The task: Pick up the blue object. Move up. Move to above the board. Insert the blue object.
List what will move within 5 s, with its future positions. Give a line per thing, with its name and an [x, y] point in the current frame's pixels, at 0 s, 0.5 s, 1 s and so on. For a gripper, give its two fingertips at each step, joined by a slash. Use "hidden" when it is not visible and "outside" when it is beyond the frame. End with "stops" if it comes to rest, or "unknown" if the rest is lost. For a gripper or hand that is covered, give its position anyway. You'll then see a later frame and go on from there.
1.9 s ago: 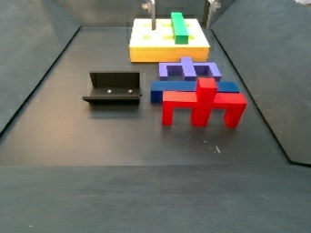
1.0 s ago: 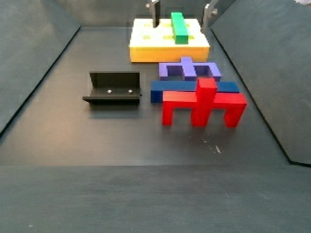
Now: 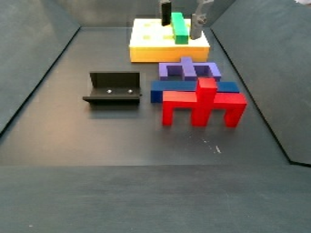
gripper: [166, 24]/[192, 36] [175, 29]/[195, 43] [180, 37]/[197, 54] [182, 45]/[195, 63] [182, 53]/[193, 71] [183, 58]/[192, 76] [189, 62]/[199, 80] [199, 68]/[209, 86] [204, 73]/[213, 92] [205, 76]/[214, 96] [207, 80]/[216, 100]

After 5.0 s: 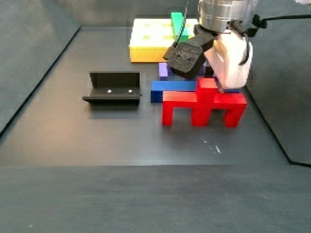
long blue bar: [194, 92] [194, 92] [194, 92] [195, 93] [196, 93] [197, 94] [198, 87] [205, 52] [213, 16] hidden hidden
gripper: [207, 80]/[216, 100] [208, 82]/[216, 102] [209, 82]/[216, 103] [211, 87]/[214, 97] [212, 87]/[215, 96] [213, 87]/[216, 97] [213, 83]/[216, 92] [220, 51]/[224, 60] outside outside outside

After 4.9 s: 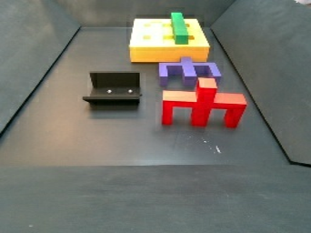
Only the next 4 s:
gripper: outside outside outside outside outside outside outside [147, 12]/[158, 12] [148, 18]/[158, 19]

